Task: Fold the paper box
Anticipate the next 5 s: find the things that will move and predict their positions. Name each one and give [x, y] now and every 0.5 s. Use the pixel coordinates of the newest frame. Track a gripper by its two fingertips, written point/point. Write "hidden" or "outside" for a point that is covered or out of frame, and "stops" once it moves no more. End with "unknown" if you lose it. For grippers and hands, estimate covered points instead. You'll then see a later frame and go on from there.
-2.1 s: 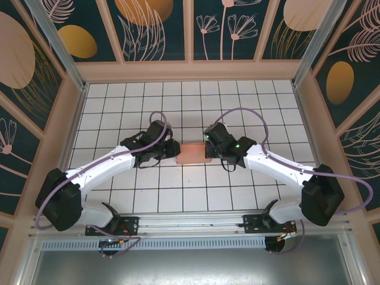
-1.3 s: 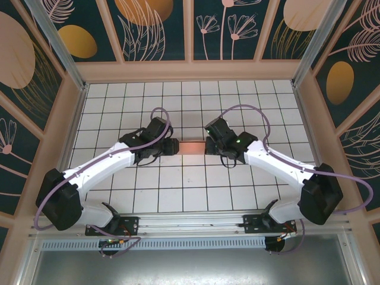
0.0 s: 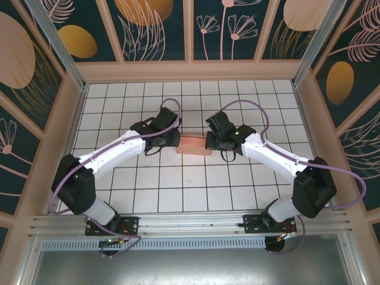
robot's left gripper: [171, 137]/[176, 138] [174, 138]/[175, 138] [176, 139]/[176, 139] [176, 139]/[177, 139] [177, 137]/[177, 137] [178, 136]/[178, 136] [179, 134]/[179, 134] [176, 140]/[176, 140] [175, 143]/[175, 143] [176, 144]/[176, 144] [171, 146]/[177, 145]
robot's right gripper: [213, 142]/[213, 142] [212, 141]/[212, 141] [213, 142]/[213, 142] [214, 141]/[214, 141] [214, 141]/[214, 141] [214, 141]/[214, 141] [214, 141]/[215, 141] [213, 140]/[213, 140] [210, 143]/[214, 142] [206, 131]/[220, 132] [207, 134]/[218, 135]

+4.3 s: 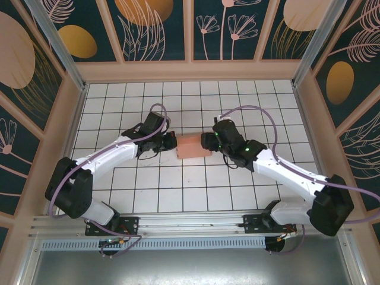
robot's left gripper: [175, 143]/[175, 143] [175, 144]/[176, 143] [168, 145]/[178, 142] [171, 144]/[177, 141] [174, 145]/[177, 144] [175, 145]/[178, 144] [175, 145]/[178, 143] [176, 144]/[179, 142] [177, 143]/[180, 142] [175, 143]/[182, 140] [163, 136]/[180, 129]
robot's right gripper: [205, 137]/[218, 136] [206, 133]/[218, 134] [208, 136]/[218, 137] [208, 137]/[218, 138] [206, 137]/[219, 139] [211, 140]/[214, 141] [196, 139]/[211, 140] [214, 138]/[214, 138] [205, 139]/[214, 141] [210, 139]/[219, 139] [200, 138]/[216, 129]

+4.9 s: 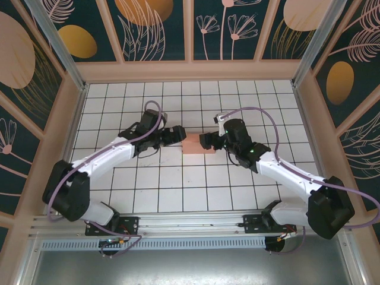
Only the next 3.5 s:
pink paper box: [198, 144] [198, 144] [199, 145] hidden hidden [195, 151] stops
robot's left gripper: [167, 140]/[183, 135] [146, 143]/[164, 135] [141, 153]/[159, 145] [140, 154]/[157, 146] [135, 155]/[153, 146] [128, 148]/[146, 141] [110, 143]/[133, 142] [99, 135]/[121, 132]
robot's right gripper: [203, 135]/[220, 130] [187, 147]/[194, 130] [185, 147]/[186, 138] [185, 147]/[185, 139] [183, 142]/[185, 133] [177, 151]/[185, 130] [241, 133]/[264, 130] [259, 138]/[279, 141]

